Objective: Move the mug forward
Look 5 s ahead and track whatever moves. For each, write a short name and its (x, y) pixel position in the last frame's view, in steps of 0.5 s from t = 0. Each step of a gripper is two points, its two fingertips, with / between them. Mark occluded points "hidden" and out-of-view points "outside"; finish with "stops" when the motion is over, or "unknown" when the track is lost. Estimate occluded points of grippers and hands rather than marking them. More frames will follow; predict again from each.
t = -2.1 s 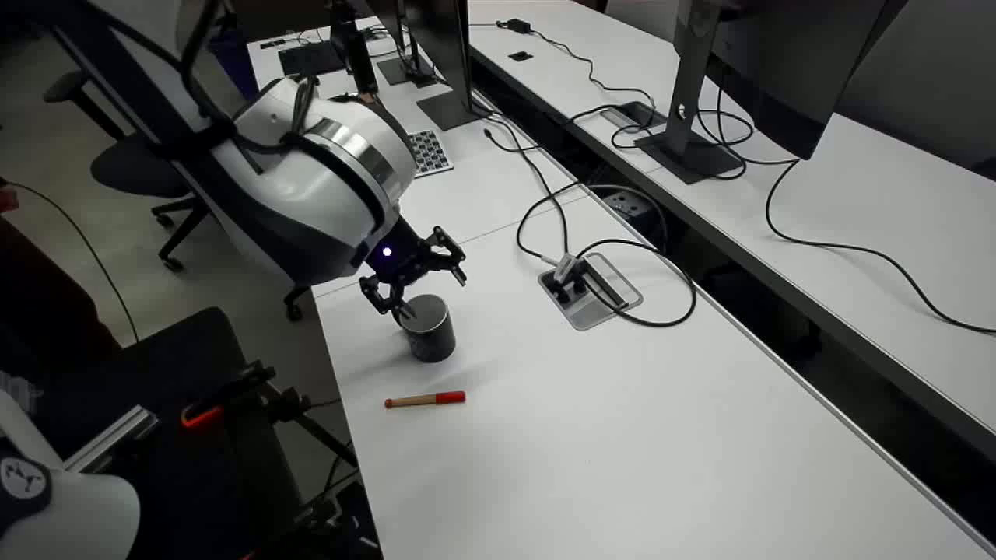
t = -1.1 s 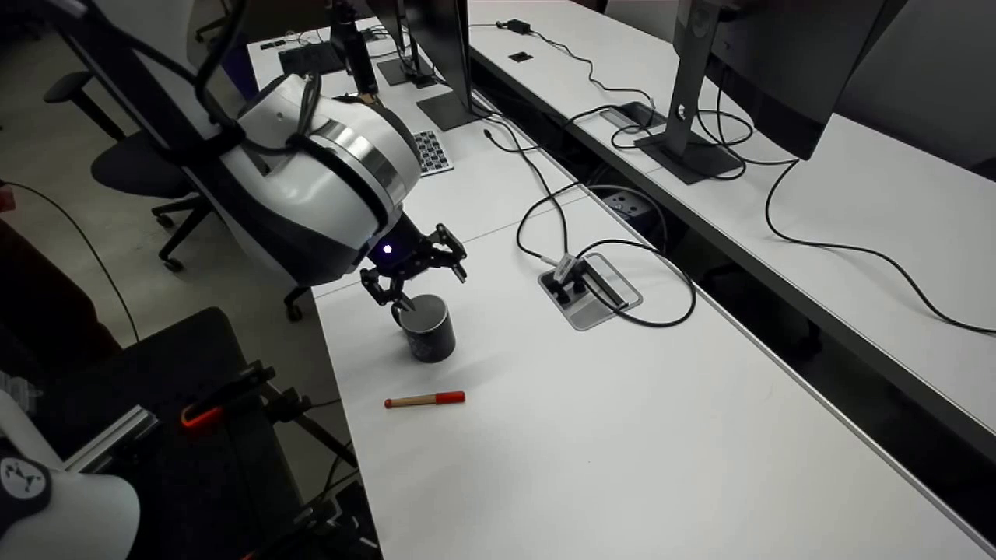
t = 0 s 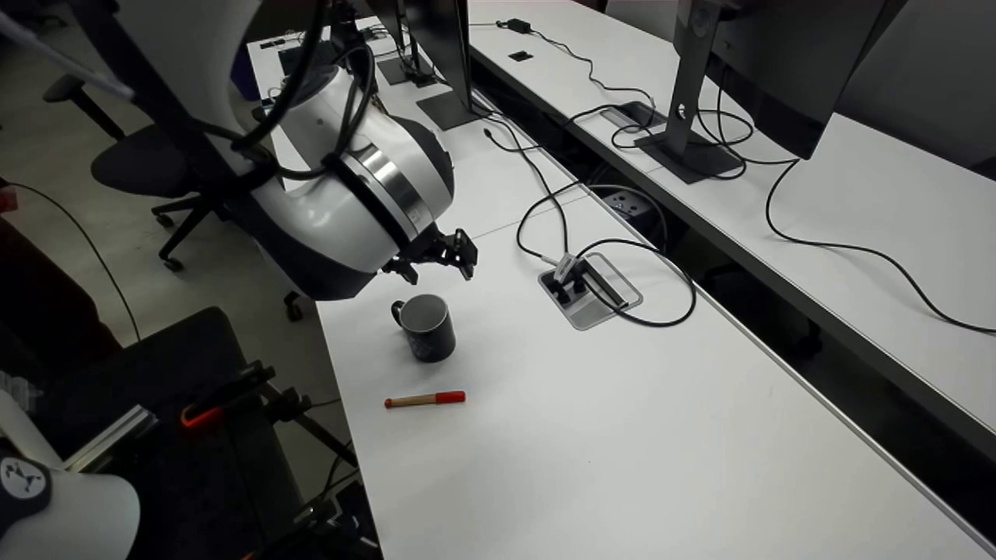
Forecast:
dark gray mug: (426, 328) (426, 328) (426, 328) (426, 328) (426, 328) (432, 324) (440, 318) (459, 320) (467, 340) (484, 358) (503, 368)
gripper: (417, 281)/(466, 276) (420, 299)/(467, 305) (427, 307)/(471, 322) (427, 308)/(467, 328) (439, 317)/(455, 326) (447, 321)/(451, 323) (457, 320)/(461, 322) (474, 318)/(478, 320) (483, 341)/(487, 344) (497, 359)/(501, 362) (520, 374)/(523, 379)

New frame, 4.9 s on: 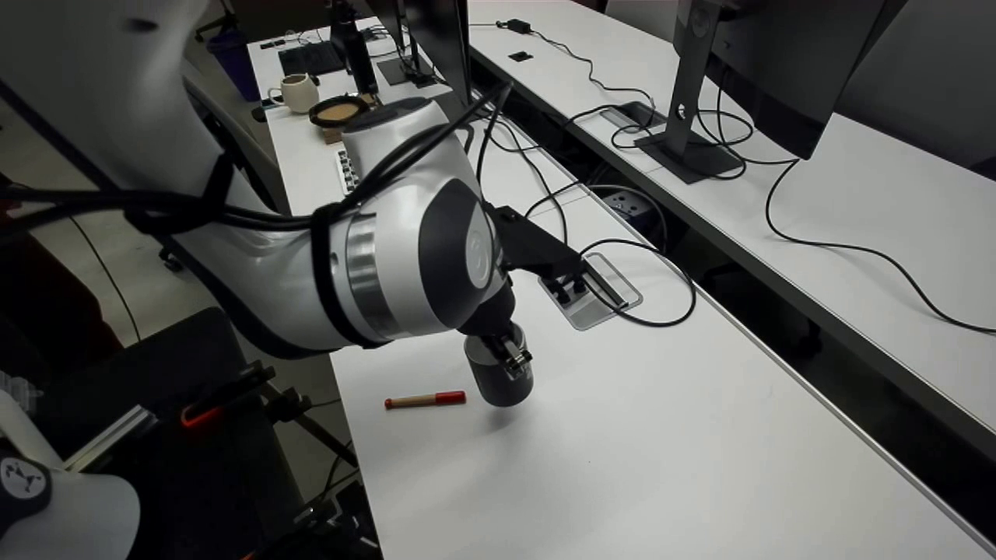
dark gray mug: (500, 366) (512, 373) (510, 375) (551, 359) (584, 339) (600, 334) (602, 342) (601, 350) (600, 356) stops
gripper: (513, 369)/(516, 373) (525, 378)/(528, 382) (524, 381)/(527, 386) (563, 367)/(565, 371) (591, 350)/(593, 355) (605, 351)/(607, 356) (609, 357)/(610, 362) (609, 363)/(610, 368) (606, 370)/(607, 376) (604, 374)/(605, 379) (608, 356)/(613, 384)

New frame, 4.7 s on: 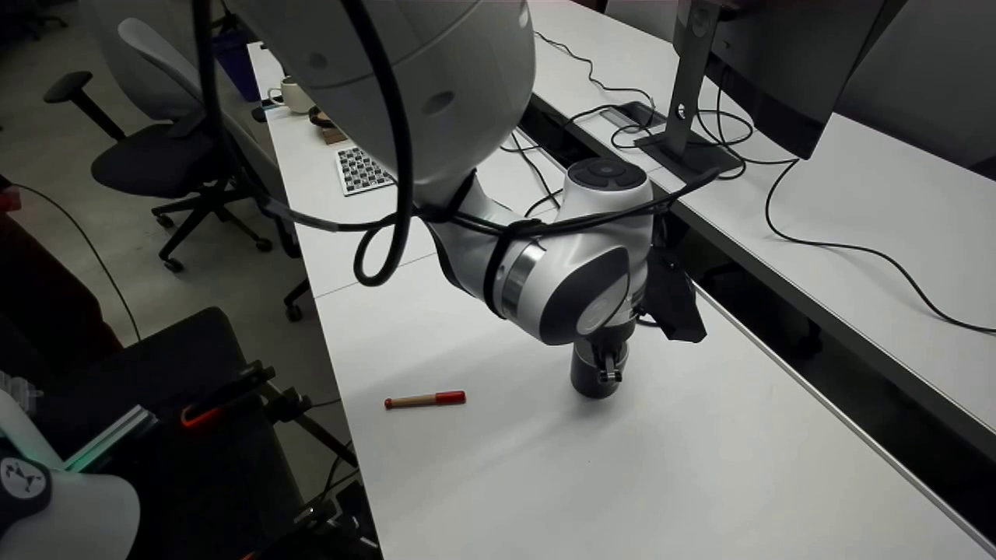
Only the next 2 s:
gripper: (604, 369)/(606, 382) (615, 342)/(623, 383) (617, 319)/(635, 371) (576, 300)/(613, 340) (556, 287)/(603, 315)

